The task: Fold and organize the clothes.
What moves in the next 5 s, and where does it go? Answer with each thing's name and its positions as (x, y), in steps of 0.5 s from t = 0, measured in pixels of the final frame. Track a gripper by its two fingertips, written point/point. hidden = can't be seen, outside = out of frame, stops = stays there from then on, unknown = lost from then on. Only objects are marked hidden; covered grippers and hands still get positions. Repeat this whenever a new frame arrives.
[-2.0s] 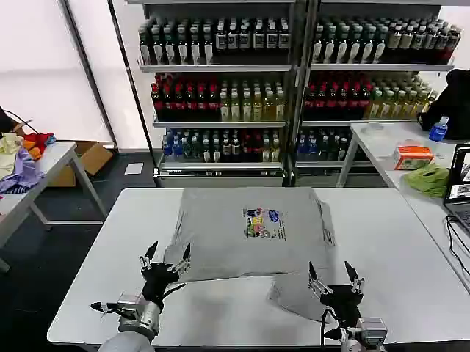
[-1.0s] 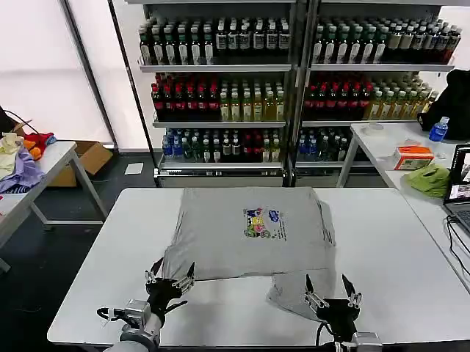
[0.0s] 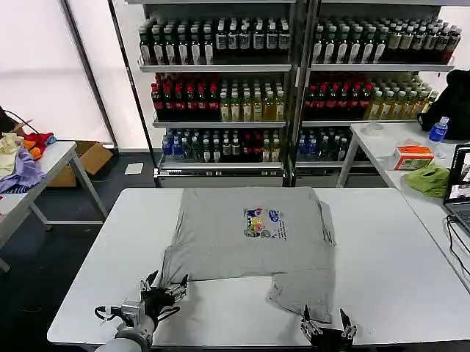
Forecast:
gray printed T-shirt: (254, 240) (254, 240) (255, 239) (255, 238) (254, 234) (253, 223) (253, 216) stops
robot's left gripper: (163, 272)/(188, 275) (176, 278)/(176, 278) (180, 282)/(180, 282) (184, 270)/(184, 270) (180, 249)/(180, 249) (180, 226)/(180, 226) (181, 213)/(182, 213) (171, 210)/(193, 210) (167, 215)/(189, 214) (165, 217)/(188, 217) (167, 227)/(190, 228)
robot's right gripper: (307, 306)/(336, 309) (320, 312)/(320, 312) (320, 311)/(320, 311) (319, 289)/(319, 289) (326, 261)/(326, 261) (323, 226)/(323, 226) (312, 204)/(312, 204) (292, 198)/(315, 198) (287, 198)/(310, 200) (303, 205)/(327, 208) (322, 228)/(347, 231)

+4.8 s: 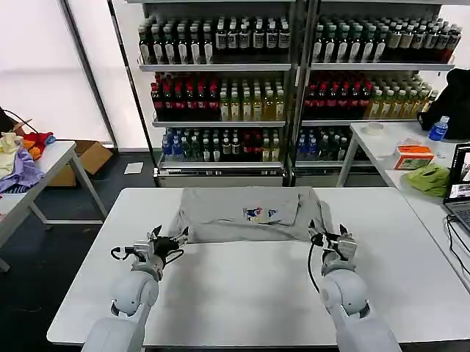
gray printed T-shirt: (252, 215) (252, 215) (252, 215) (252, 215) (253, 218) (252, 221) (256, 240) (259, 258) (259, 273) (259, 277) (259, 278)
robot's left gripper: (166, 225)/(189, 226) (166, 231)/(188, 232) (165, 232)/(187, 232) (178, 237)/(178, 237) (178, 240)/(178, 240) (173, 240)/(173, 240) (165, 263)/(165, 263) (160, 284)/(160, 284) (144, 302)/(174, 304) (147, 299)/(176, 300) (143, 274)/(173, 277)
robot's right gripper: (318, 222)/(342, 226) (323, 232)/(347, 236) (320, 231)/(338, 234) (325, 236)/(325, 236) (329, 238)/(329, 238) (334, 243)/(334, 243) (348, 271)/(348, 271) (356, 294)/(356, 294) (338, 310)/(369, 320) (353, 303)/(385, 313) (376, 267)/(408, 277)

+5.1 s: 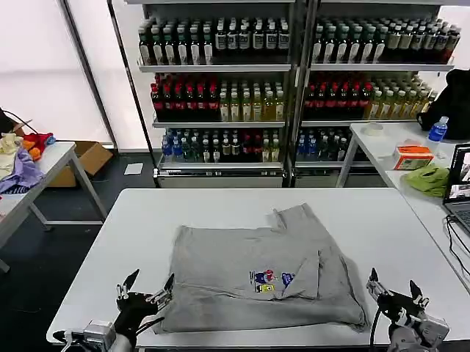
robot's left gripper: (144, 270)/(174, 273) (156, 250)/(183, 255) (166, 228)/(190, 234) (170, 218)/(191, 222) (173, 220)/(193, 224) (171, 224)/(191, 227) (183, 231)/(183, 231) (184, 234)/(184, 234) (185, 225)/(185, 225) (179, 219)/(179, 219) (177, 228)/(177, 228)
robot's right gripper: (373, 265)/(406, 274) (349, 228)/(377, 234) (310, 200)/(333, 201) (300, 195)/(322, 195) (297, 199)/(318, 199) (293, 203)/(314, 202) (301, 208)/(301, 208) (301, 214)/(301, 214) (306, 200)/(306, 200) (308, 189)/(308, 189) (312, 205)/(312, 205)

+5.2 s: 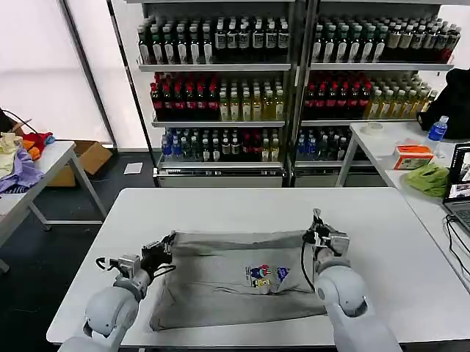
gray printed T-shirt: (253, 278) (253, 284) (253, 289) (255, 290) (255, 290) (256, 290) (256, 290) (256, 290) (255, 288) (224, 285) (141, 279)
robot's left gripper: (176, 234)/(176, 234) (176, 247)/(176, 247) (174, 259)/(174, 259) (175, 269)/(175, 269) (163, 275)/(188, 282) (162, 271)/(187, 278) (154, 273)/(181, 276) (174, 285)/(176, 285) (178, 292)/(178, 292) (141, 280)/(141, 280) (44, 249)/(44, 249)
robot's right gripper: (316, 216)/(316, 216) (328, 233)/(328, 233) (336, 254)/(336, 254) (340, 265)/(340, 265) (327, 271)/(354, 276) (333, 270)/(361, 274) (342, 250)/(372, 256) (346, 244)/(376, 250) (348, 241)/(378, 247) (346, 239)/(376, 245) (341, 238)/(371, 244)

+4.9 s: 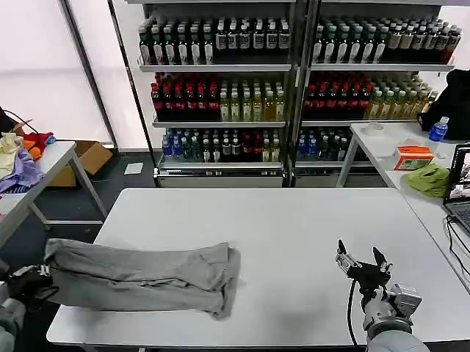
gray printed T-shirt: (143, 279) (134, 277) (156, 279) (163, 279) (169, 280) (178, 280) (185, 281) stops
robot's left gripper: (56, 255)/(56, 255) (57, 245)/(57, 245) (140, 260)/(140, 260) (179, 260)/(179, 260) (199, 260)/(199, 260) (203, 262)/(227, 265) (220, 259)/(244, 258) (172, 249)/(196, 247) (150, 253)/(175, 251) (146, 262)/(170, 261) (155, 269)/(155, 269)
robot's right gripper: (341, 238)/(371, 244) (344, 241)/(374, 247) (350, 247)/(381, 254) (349, 252)/(379, 259) (350, 255)/(380, 262) (347, 256)/(377, 264) (343, 254)/(373, 261) (330, 249)/(359, 254) (326, 249)/(354, 254) stops

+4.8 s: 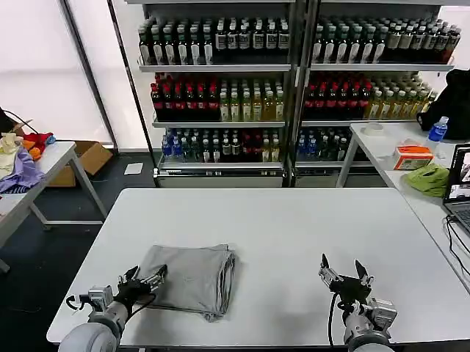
gray printed T-shirt: (187, 281) (185, 280) (176, 279) (110, 273) (84, 268) (134, 274) (178, 281) (187, 284) stops
robot's left gripper: (142, 265)/(166, 264) (156, 270)/(156, 270) (150, 270)/(150, 270) (70, 256)/(70, 256) (43, 240)/(43, 240) (150, 250)/(150, 250) (200, 259)/(226, 264) (203, 246)/(229, 250) (151, 235)/(179, 237) (129, 240)/(157, 240) (124, 241)/(153, 241)
robot's right gripper: (324, 252)/(353, 257) (325, 249)/(354, 254) (325, 247)/(354, 251) (321, 244)/(349, 248) (326, 243)/(354, 248) (337, 249)/(367, 254) (335, 252)/(364, 258) (310, 252)/(337, 256) (253, 255)/(276, 256) (224, 270)/(242, 269) (227, 276)/(227, 276)

